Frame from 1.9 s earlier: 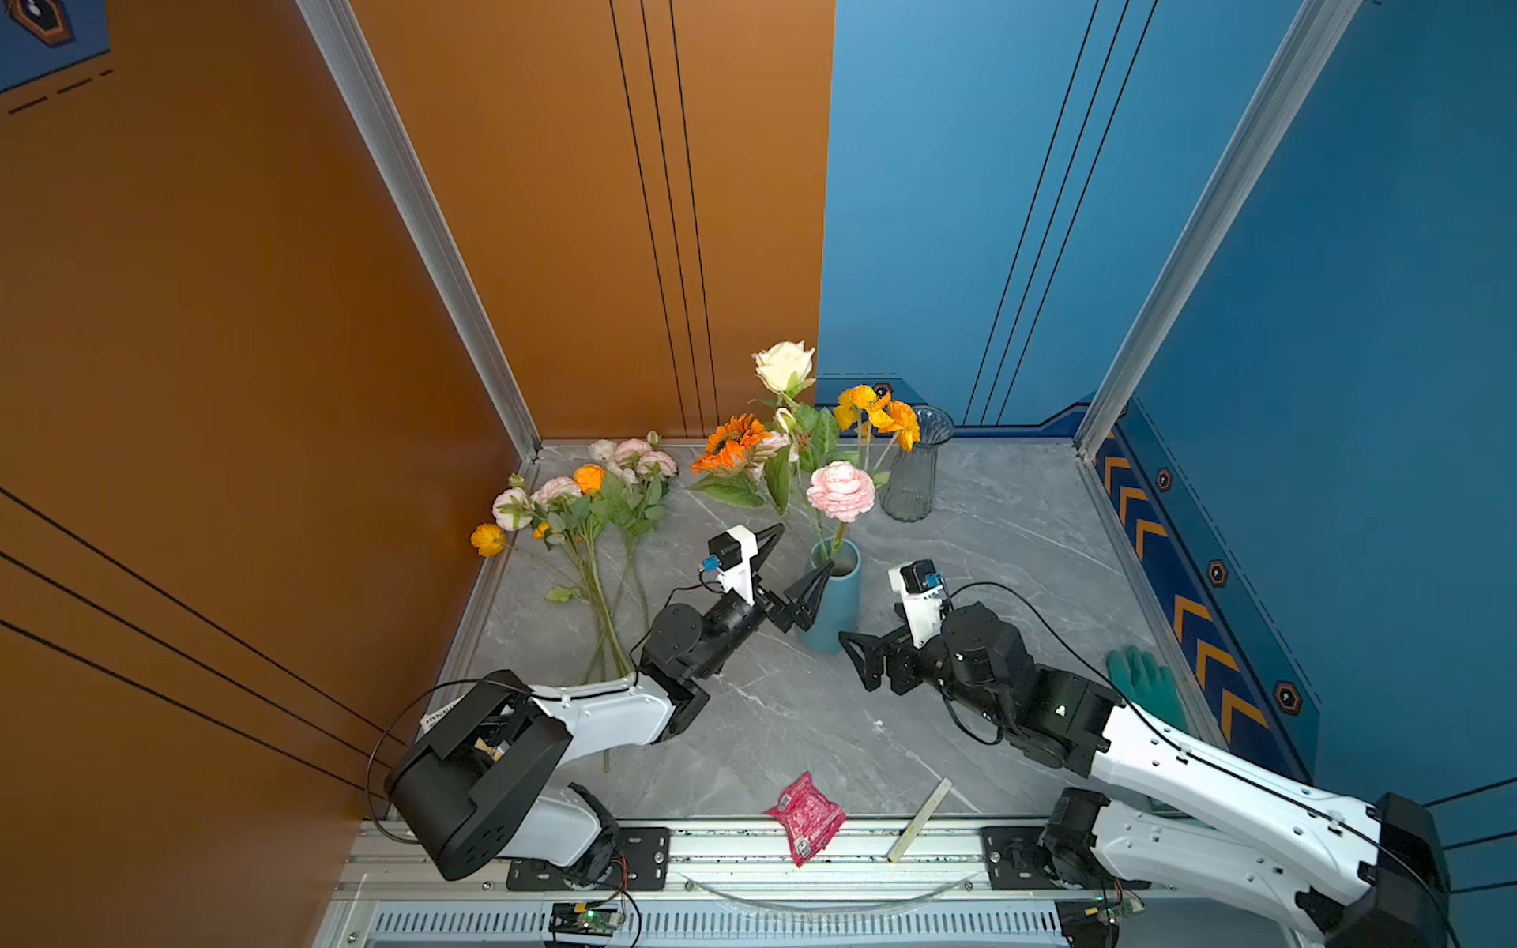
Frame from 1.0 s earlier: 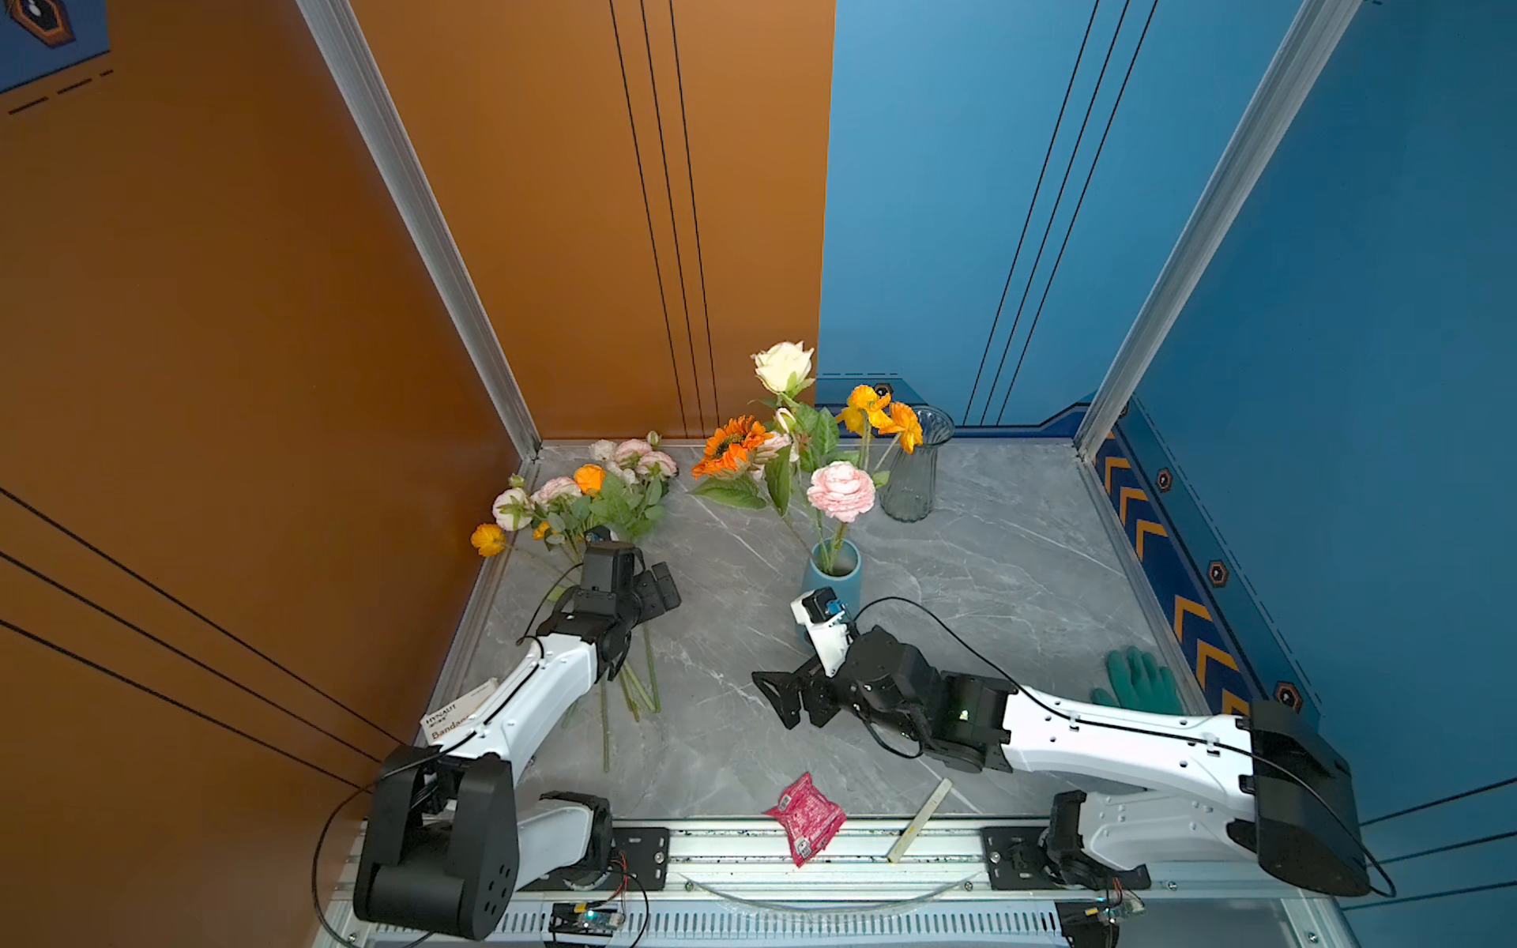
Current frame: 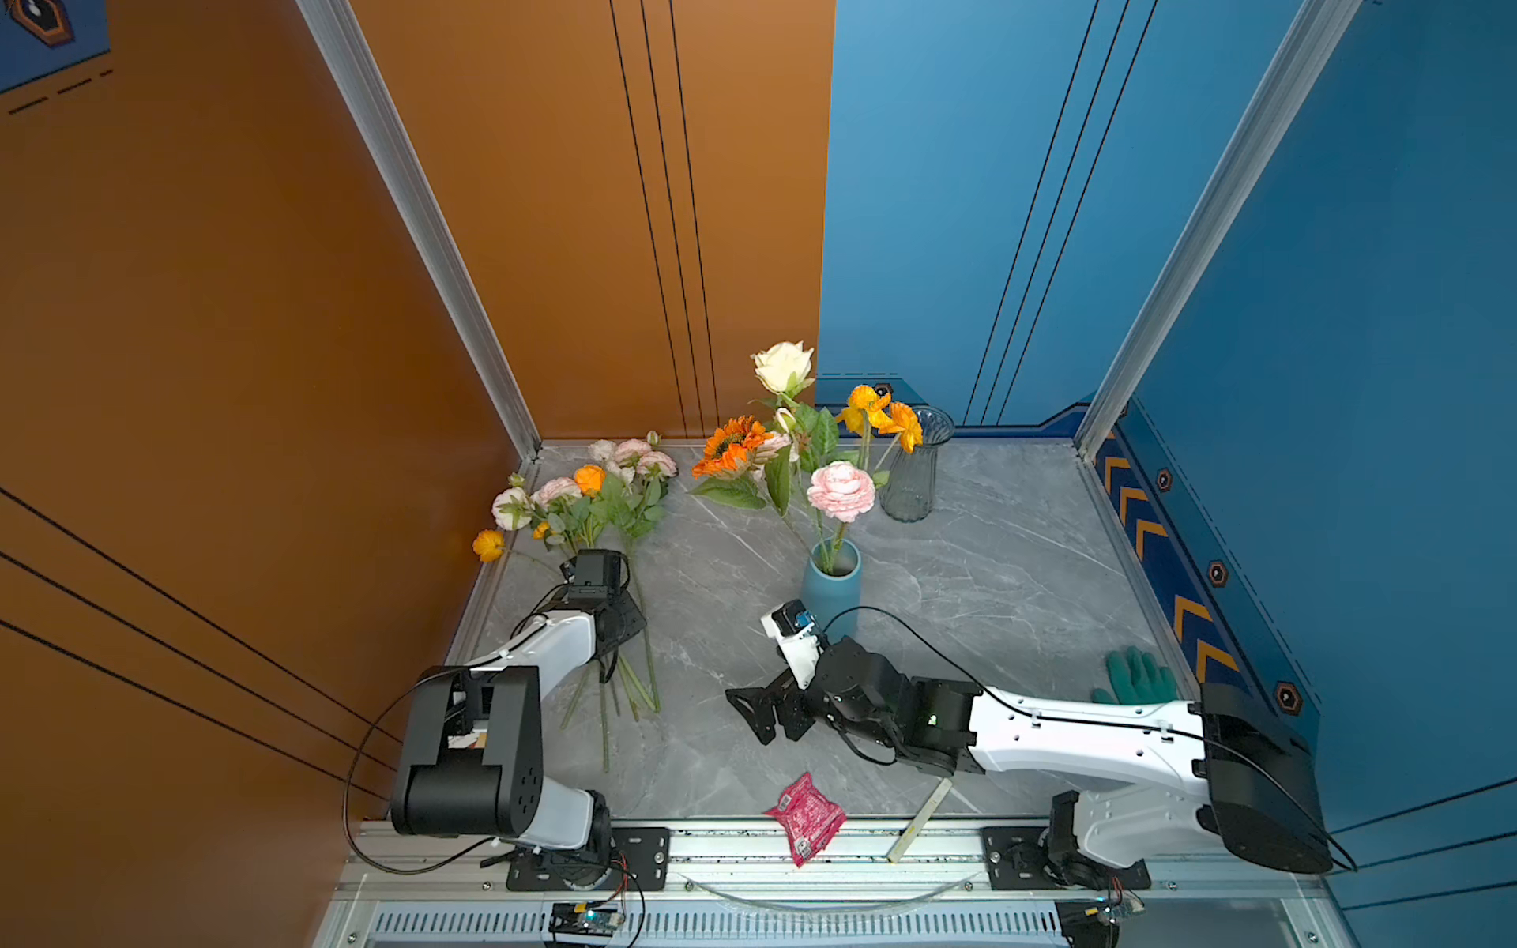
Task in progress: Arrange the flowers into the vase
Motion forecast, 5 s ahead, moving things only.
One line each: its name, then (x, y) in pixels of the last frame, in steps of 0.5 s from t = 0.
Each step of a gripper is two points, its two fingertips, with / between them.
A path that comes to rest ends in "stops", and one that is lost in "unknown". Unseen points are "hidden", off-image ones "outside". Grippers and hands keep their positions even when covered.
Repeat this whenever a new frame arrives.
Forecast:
white poppy stem: (576, 576) (579, 568) (589, 560) (608, 528) (619, 499) (626, 515) (627, 528) (608, 531) (591, 531) (587, 527) (591, 519)
long orange poppy stem: (564, 600) (567, 595) (576, 591) (580, 574) (587, 555) (618, 563) (642, 566) (644, 561) (636, 560) (628, 557) (622, 548)
orange rose stem: (607, 564) (607, 563) (614, 547) (619, 512) (622, 477) (634, 493) (642, 506) (636, 510) (644, 491) (664, 489) (675, 530)
robot's left gripper: (608, 631)/(623, 622) (616, 626)/(618, 625) (631, 598)/(633, 596) (633, 572)/(635, 570) (635, 566)/(637, 565) (636, 593)/(638, 593) (633, 616)/(635, 616) (608, 615)/(610, 614) stops
robot's right gripper: (729, 694)/(777, 652) (729, 694)/(777, 652) (730, 690)/(779, 649) (716, 678)/(765, 637) (694, 657)/(745, 616) (665, 633)/(717, 603) (668, 606)/(708, 586) (683, 602)/(686, 601) (678, 593)/(680, 592) (686, 582)/(703, 576) (645, 610)/(685, 592)

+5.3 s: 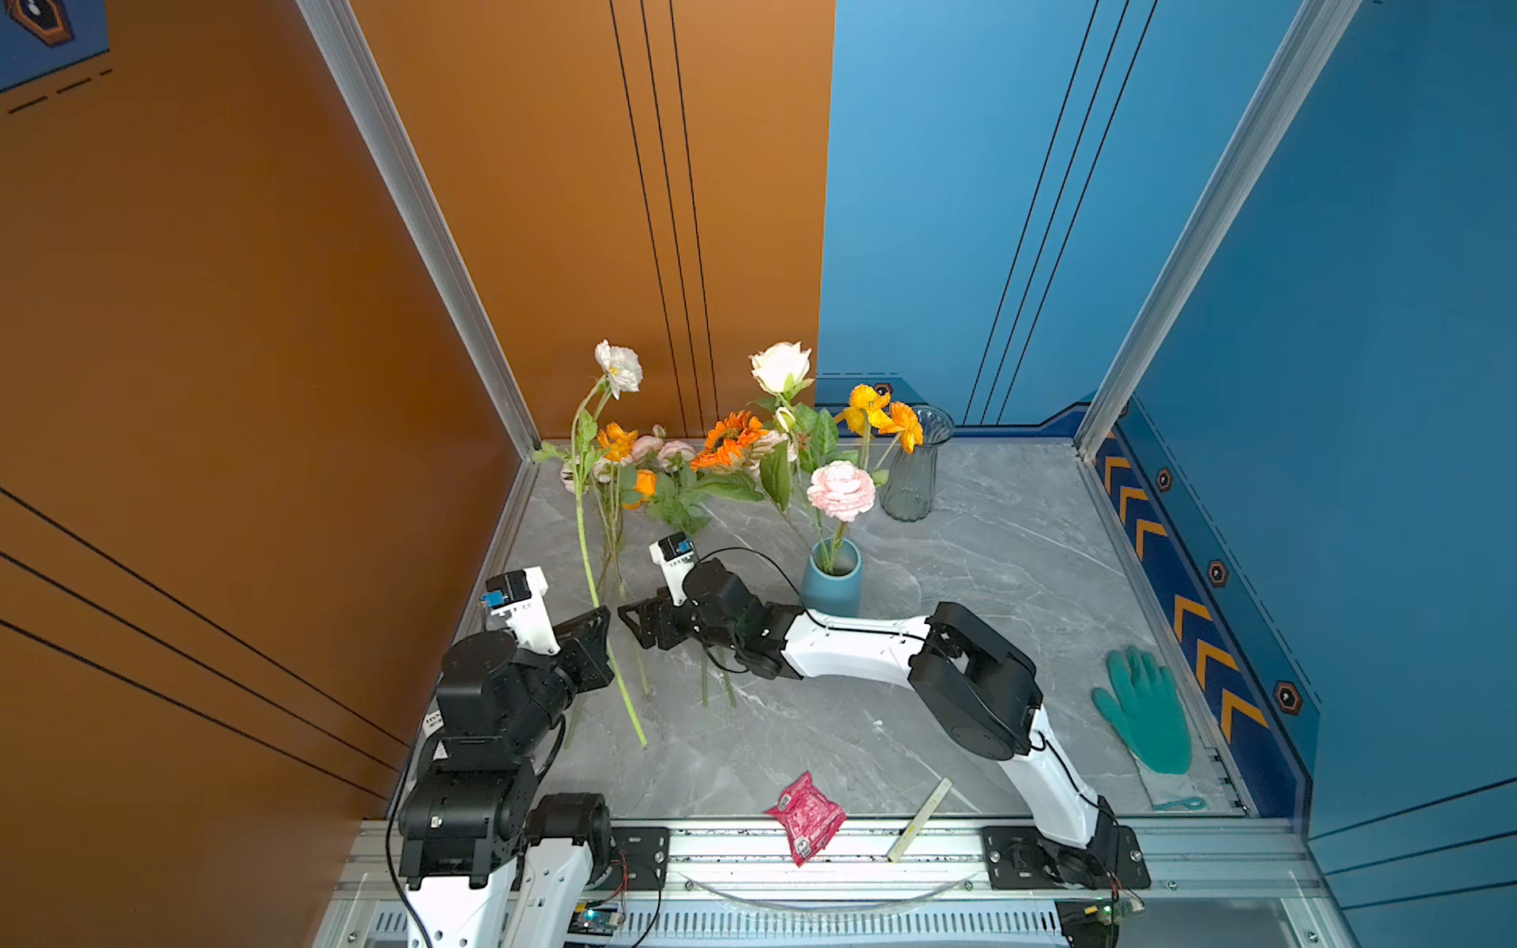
white poppy stem: (593, 514) (593, 514) (592, 513) (588, 508) (591, 503) (607, 479) (609, 467) (543, 362) (536, 325) (603, 365) (644, 382)
long orange poppy stem: (619, 543) (617, 541) (616, 542) (614, 540) (616, 549) (631, 551) (667, 544) (688, 554) (683, 569) (663, 577) (645, 583)
robot's left gripper: (604, 611)/(607, 610) (606, 607)/(609, 606) (607, 607)/(610, 606) (607, 605)/(609, 604) (609, 603)/(612, 603) (627, 547)/(629, 546) (586, 548)/(588, 548) (550, 518)/(554, 518) (546, 515)/(549, 514) (582, 547)/(586, 547) (615, 581)/(618, 582)
robot's right gripper: (619, 611)/(657, 593) (630, 609)/(635, 607) (627, 617)/(649, 609) (604, 611)/(614, 607) (629, 624)/(631, 623) (634, 633)/(636, 632) (675, 605)/(677, 604) (690, 609)/(693, 608) (676, 612)/(698, 608) (642, 652)/(695, 625) (649, 647)/(705, 604)

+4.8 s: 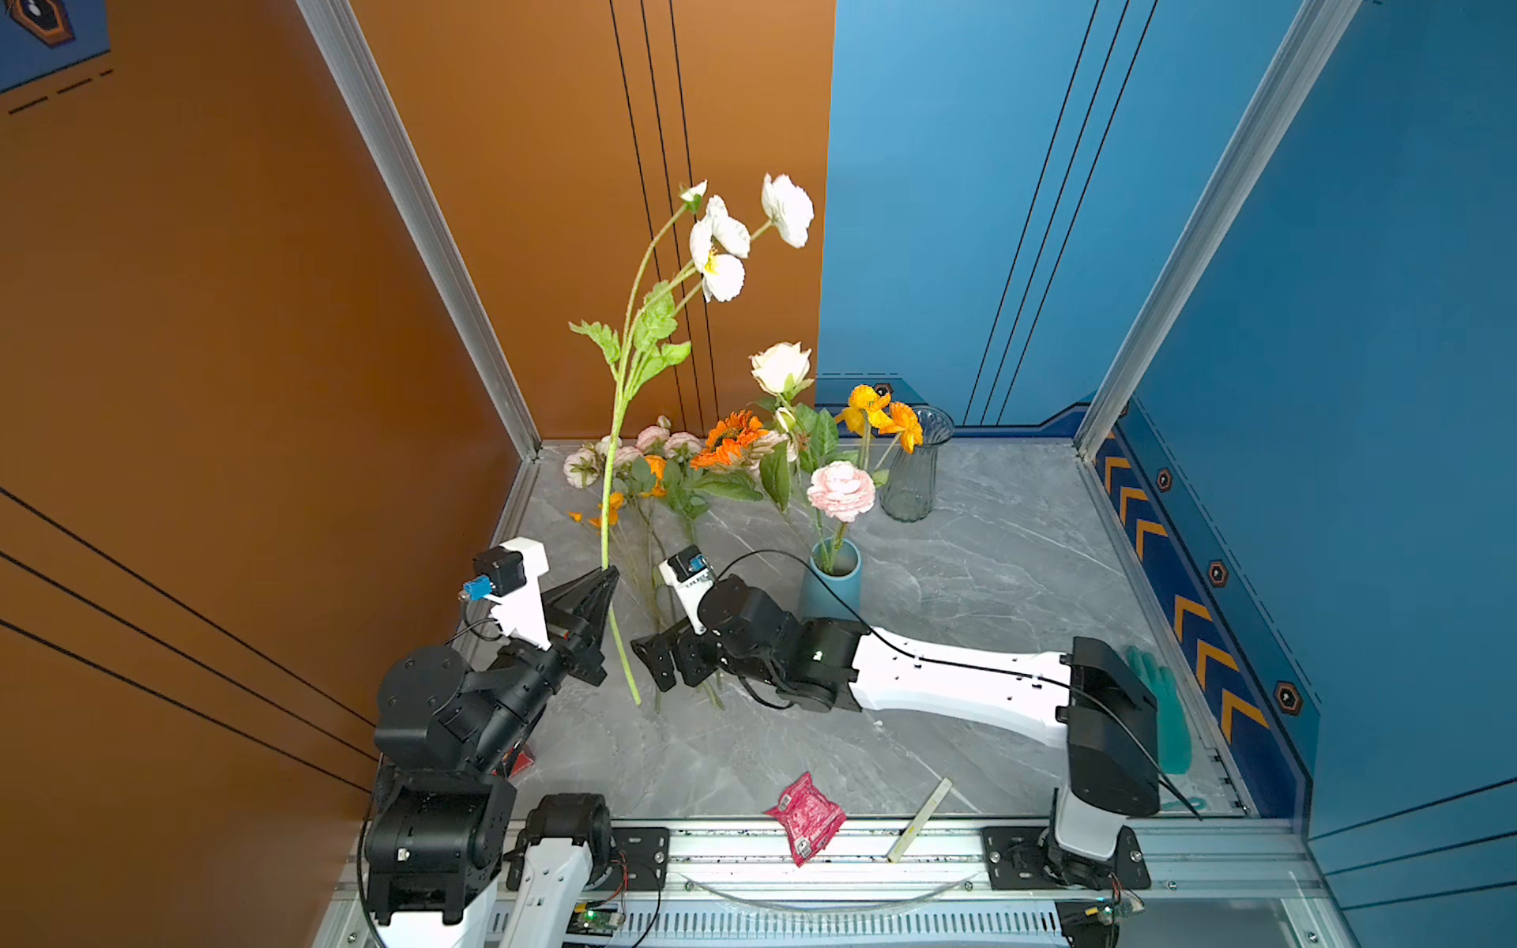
white poppy stem: (647, 386) (640, 374) (728, 400) (747, 412) (750, 405) (968, 399) (1073, 395) (1083, 393) (997, 433) (968, 481) (951, 491)
robot's left gripper: (613, 567)/(616, 568) (621, 580)/(624, 582) (658, 597)/(661, 599) (670, 605)/(672, 608) (666, 599)/(677, 611) (664, 577)/(707, 637) (745, 581)/(776, 644) (771, 573)/(802, 632) (763, 568)/(797, 627) stops
robot's right gripper: (635, 645)/(691, 606) (664, 637)/(720, 589) (671, 609)/(719, 558) (642, 582)/(672, 546) (646, 572)/(649, 568) (726, 537)/(729, 533) (897, 484)/(901, 482) (882, 459)/(886, 458) (852, 488)/(855, 487) (842, 527)/(845, 526) (817, 548)/(851, 534)

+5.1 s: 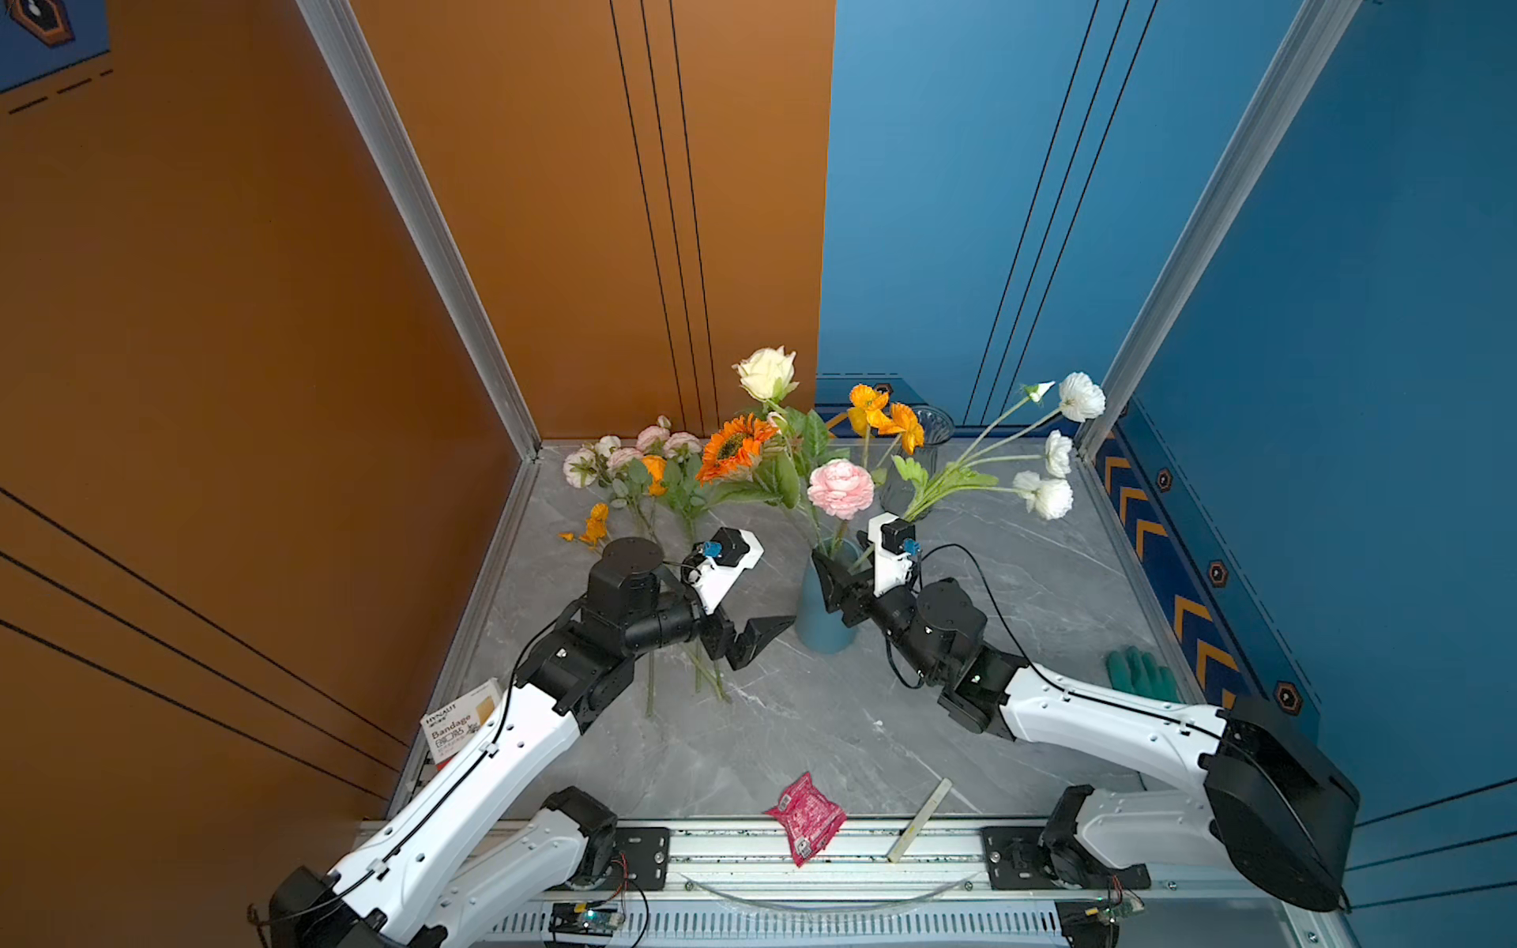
white poppy stem: (948, 491) (967, 510) (953, 491) (953, 491) (953, 491) (946, 479) (936, 423) (1065, 375) (1142, 395) (1131, 403) (1133, 377)
teal vase with mixed flowers: (823, 517) (823, 517) (823, 517) (823, 517) (821, 517) (820, 512) (822, 475) (933, 419) (1012, 405) stops
robot's right gripper: (814, 553)/(857, 535) (820, 595)/(877, 568) (827, 646)/(882, 619) (804, 590)/(861, 567) (801, 572)/(856, 553) (795, 566)/(840, 547) (788, 535)/(832, 516) (885, 470)/(934, 462) (987, 445)/(1040, 450) (984, 432)/(1031, 437) (988, 426)/(1034, 435)

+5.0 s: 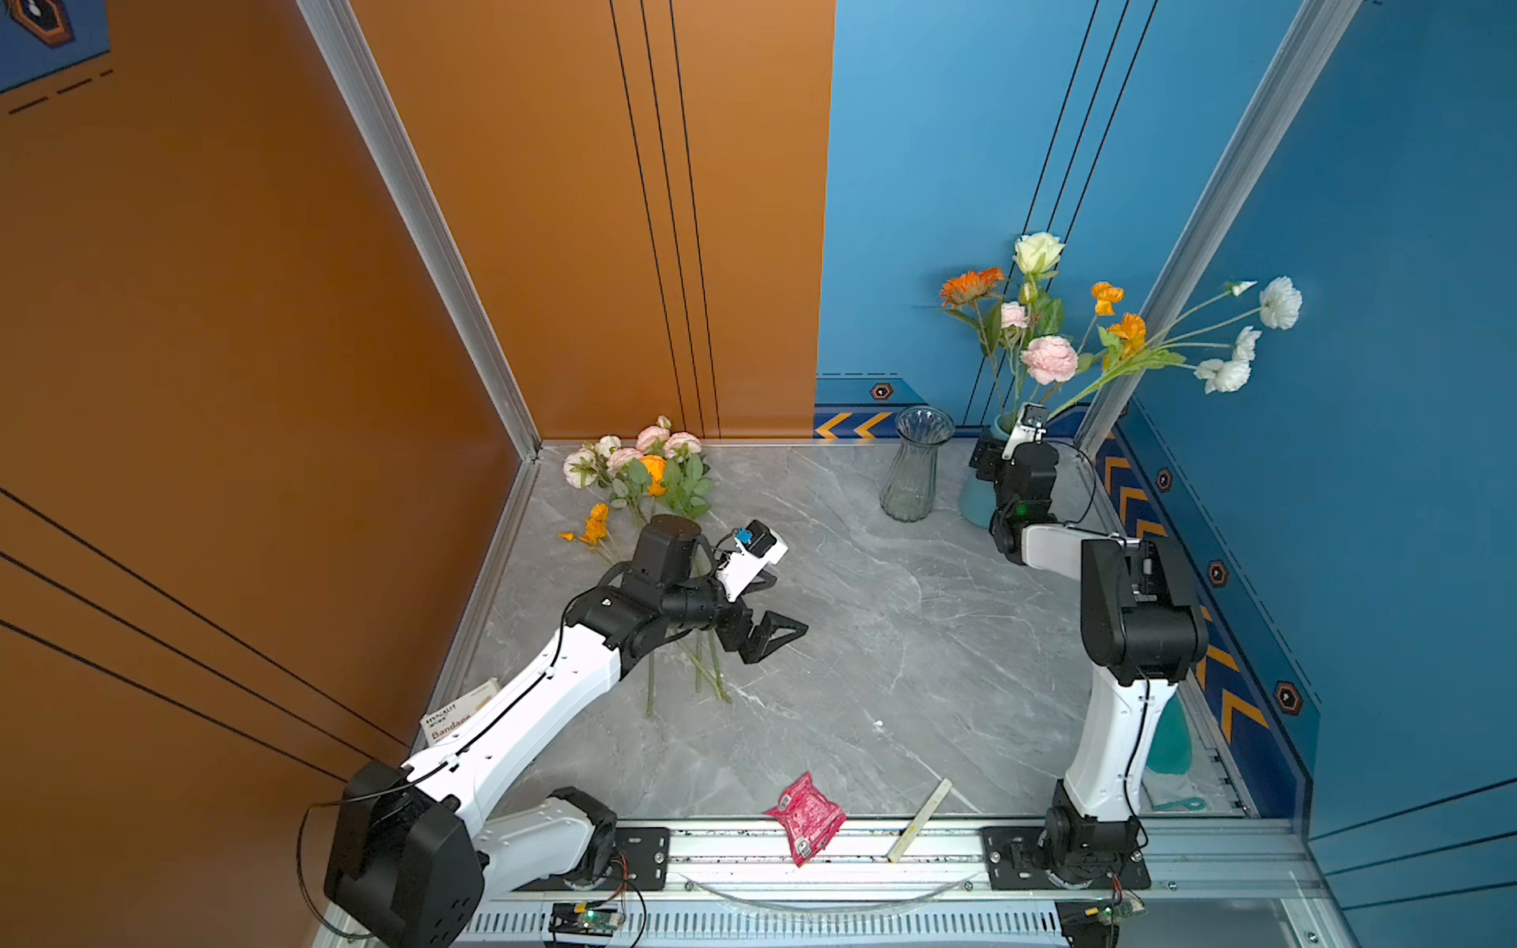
clear glass vase: (915, 465) (915, 465) (915, 465) (915, 465) (915, 465) (915, 465) (915, 465) (910, 465) (871, 510) (817, 583) (815, 590)
robot's left gripper: (775, 582)/(804, 629) (775, 581)/(804, 628) (774, 579)/(803, 627) (773, 576)/(802, 626) (771, 574)/(801, 625) (766, 570)/(796, 620) (764, 570)/(795, 617) (763, 570)/(794, 617) (759, 569)/(793, 614) (718, 610)/(766, 633) (715, 643)/(763, 655)
robot's right gripper: (988, 426)/(1034, 435) (984, 420)/(1038, 432) (985, 437)/(1040, 450) (971, 480)/(1029, 494) (904, 520)/(963, 518) (900, 480)/(955, 480) (891, 443)/(944, 443) (897, 438)/(931, 438) (860, 485)/(894, 478) (793, 568)/(826, 549) (789, 578)/(837, 551)

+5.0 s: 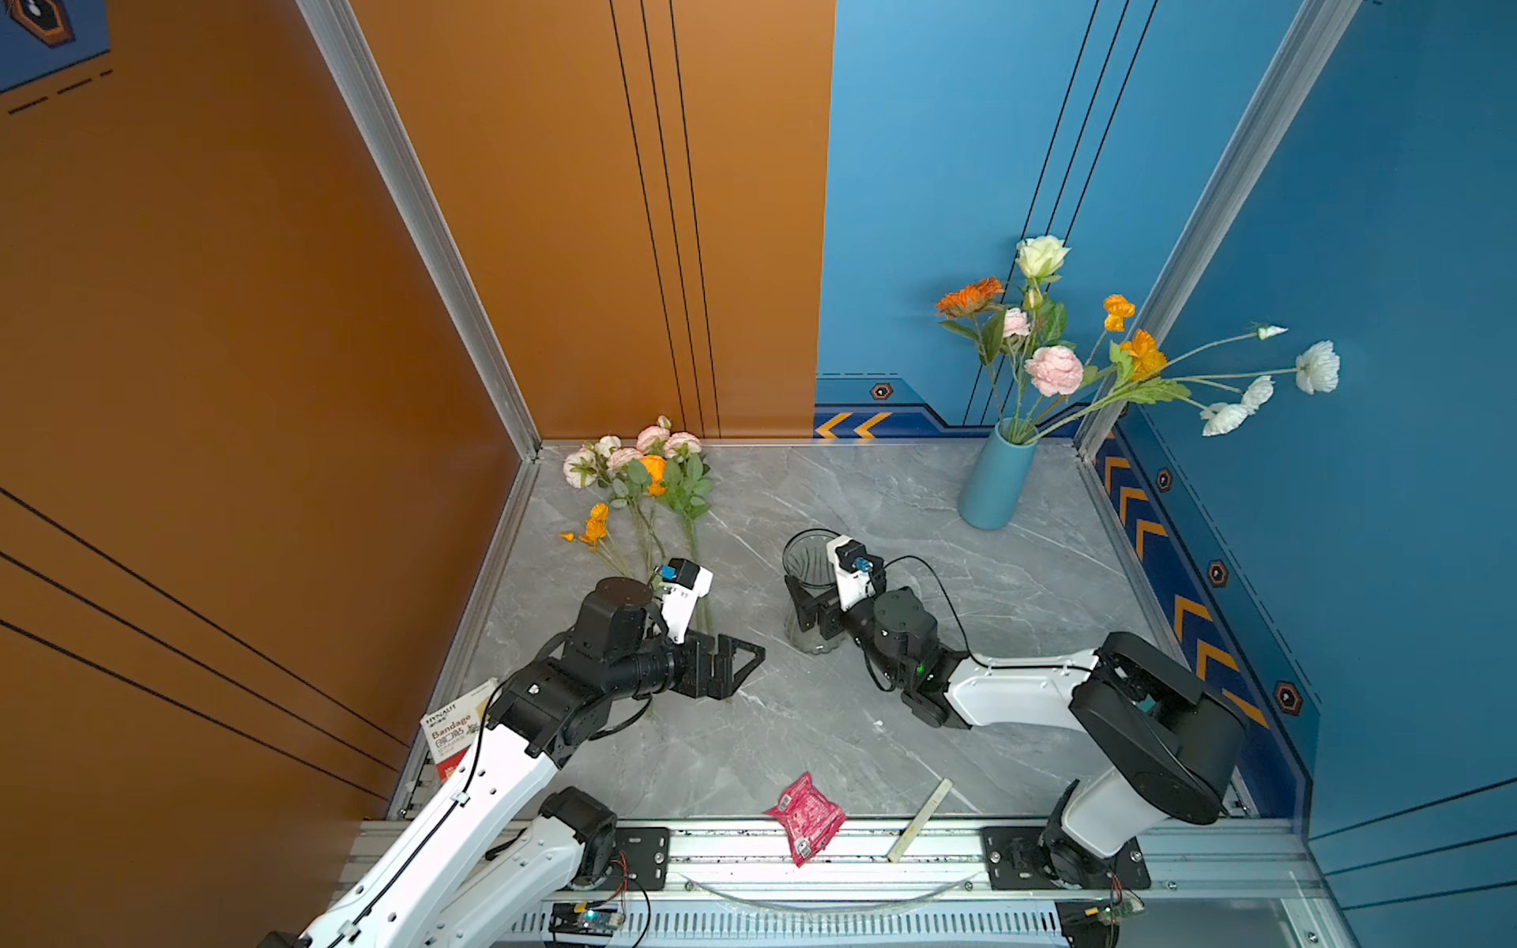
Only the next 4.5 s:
long orange poppy stem: (642, 583) (642, 583) (642, 583) (642, 583) (643, 582) (648, 577) (638, 549) (689, 469) (755, 376) (835, 352)
robot's left gripper: (716, 643)/(763, 655) (710, 630)/(759, 638) (641, 630)/(696, 607) (649, 643)/(675, 627) (664, 643)/(680, 632) (678, 638)/(681, 637) (666, 624)/(669, 622) (665, 566)/(668, 565) (723, 499)/(726, 499) (811, 462)/(814, 463)
robot's right gripper: (788, 578)/(839, 550) (804, 604)/(858, 574) (780, 690)/(830, 641) (715, 750)/(759, 689) (704, 764)/(746, 699) (703, 760)/(743, 694) (721, 751)/(754, 685) (727, 730)/(765, 663) (786, 677)/(835, 625) (838, 650)/(891, 610)

